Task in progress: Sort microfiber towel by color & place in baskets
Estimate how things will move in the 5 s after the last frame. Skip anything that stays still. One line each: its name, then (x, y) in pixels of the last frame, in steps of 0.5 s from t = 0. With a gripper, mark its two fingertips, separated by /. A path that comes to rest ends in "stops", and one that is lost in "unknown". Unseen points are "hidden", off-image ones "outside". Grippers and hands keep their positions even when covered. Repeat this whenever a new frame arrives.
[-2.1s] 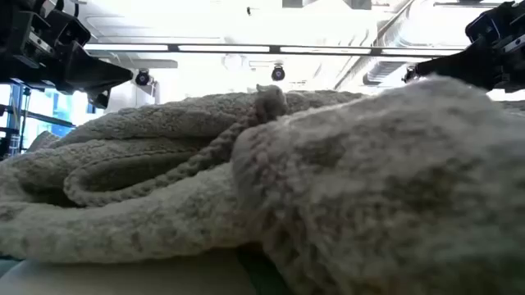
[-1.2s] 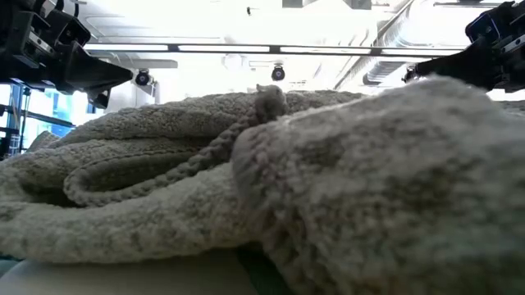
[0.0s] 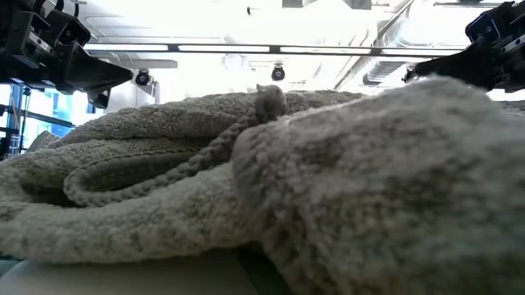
beige waffle towel: (59, 157) (59, 157) (59, 157) (59, 157) (59, 157) (59, 157) (58, 158) (57, 159) hidden (125, 115) (160, 74)
robot's left gripper: (131, 76)/(131, 76) (131, 76)/(131, 76) (132, 75)/(132, 75) (157, 60)/(157, 60) (190, 62)/(190, 62) (122, 101)/(123, 101) (73, 132)/(90, 133) (41, 180)/(64, 183) (69, 185)/(74, 185) (137, 98)/(137, 98) (178, 17)/(178, 17)

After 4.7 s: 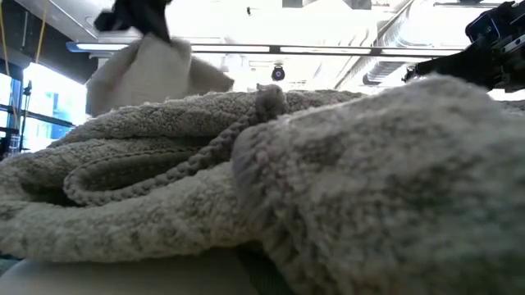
beige waffle towel: (154, 88) (164, 64) (158, 67) (134, 111) (123, 135) hidden hidden hidden hidden hidden hidden
robot's left gripper: (167, 48)/(167, 48) (179, 12)/(179, 12) (154, 27)/(154, 27) (150, 81)/(151, 81) (147, 121)/(148, 121) (147, 131)/(155, 130) (159, 110)/(168, 109) (179, 60)/(179, 60) (211, 10)/(211, 10) (244, 43)/(244, 43) (197, 50)/(197, 50)
robot's right gripper: (416, 70)/(416, 70) (416, 70)/(416, 70) (416, 70)/(416, 70) (416, 70)/(416, 70) (416, 70)/(416, 70) (416, 70)/(416, 70) (416, 70)/(416, 70) (416, 70)/(416, 70) (416, 70)/(416, 70) (415, 68)/(415, 68) (391, 31)/(391, 31)

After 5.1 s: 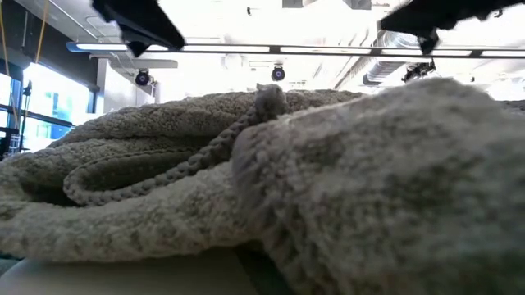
light blue towel: hidden hidden hidden hidden hidden (281, 41) (277, 89) hidden hidden hidden hidden
robot's left gripper: (182, 44)/(182, 44) (114, 22)/(114, 22) (80, 23)/(80, 23) (65, 35)/(65, 35) (88, 42)/(88, 42) (118, 31)/(118, 31) (123, 30)/(123, 30) (124, 36)/(124, 36) (124, 36)/(124, 36) (125, 32)/(125, 32) (128, 34)/(125, 27)
robot's right gripper: (374, 25)/(374, 25) (314, 54)/(314, 54) (292, 121)/(297, 122) (270, 171)/(298, 172) (286, 189)/(288, 188) (286, 45)/(286, 45) (288, 75)/(288, 75) (282, 115)/(291, 119) (299, 86)/(309, 91) (322, 67)/(323, 67) (342, 61)/(342, 61)

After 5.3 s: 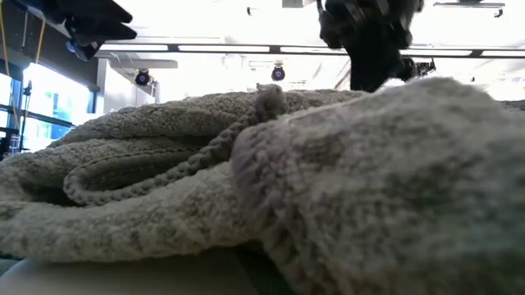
gray-beige fluffy towel: (287, 182) (287, 182) (287, 182) (287, 182) (287, 182) (288, 183) (291, 172) (289, 100) (225, 75) (162, 50) (150, 75)
robot's left gripper: (136, 35)/(132, 22) (184, 21)/(188, 11) (227, 17)/(232, 8) (263, 64)/(270, 54) (273, 110)/(295, 86) (172, 138)/(177, 119) (150, 178)/(151, 172) outside outside outside (140, 18)/(140, 18)
robot's right gripper: (353, 107)/(353, 107) (394, 108)/(394, 108) (406, 122)/(406, 122) (415, 133)/(415, 133) (416, 133)/(416, 133) (415, 133)/(415, 133) (411, 131)/(411, 131) (403, 128)/(403, 128) (395, 124)/(395, 124) (368, 111)/(369, 111) (362, 105)/(362, 105)

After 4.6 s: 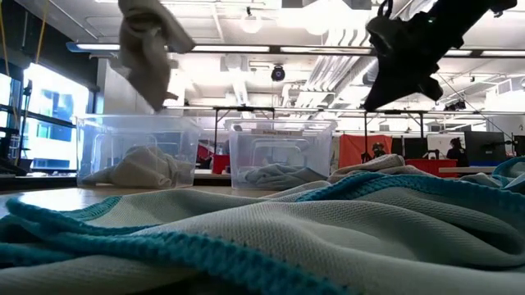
gray-beige fluffy towel: (149, 45) (150, 82) (151, 120) (153, 157) (156, 160) (159, 160) stops
robot's left gripper: outside (138, 29)/(138, 29) (148, 103)/(148, 103) (138, 148)/(138, 148) (144, 164)/(148, 165) (146, 155)/(153, 155) (137, 107)/(145, 106) (158, 62)/(165, 56) (150, 82)/(149, 78) (152, 62)/(152, 62) (121, 78)/(121, 78)
robot's right gripper: (365, 108)/(365, 108) (362, 105)/(362, 105) (361, 103)/(361, 104) (361, 104)/(361, 104) (360, 103)/(360, 103) (360, 103)/(360, 103) (364, 107)/(364, 107) (366, 108)/(366, 108) (368, 108)/(368, 108) (388, 81)/(388, 81) (461, 116)/(468, 118)

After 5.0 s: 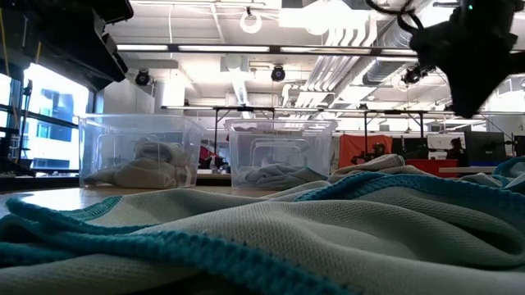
blue towel with teal trim: (504, 179) (504, 182) (498, 182) (460, 169) (380, 136) (320, 78) (281, 70) (277, 130) (278, 159) (279, 164) (279, 164)
robot's left gripper: (121, 78)/(121, 78) (119, 82)/(119, 81) (119, 81)/(119, 81) (100, 85)/(100, 85) (98, 76)/(98, 76) (99, 72)/(99, 72) (110, 77)/(110, 77) (124, 85)/(124, 85) stops
robot's right gripper: (461, 116)/(468, 118) (500, 166)/outside (518, 211)/outside (443, 194)/(445, 195) (340, 95)/(340, 95) outside outside (283, 92)/(283, 92) (279, 145)/(279, 145) (270, 130)/(280, 133) (288, 105)/(295, 105)

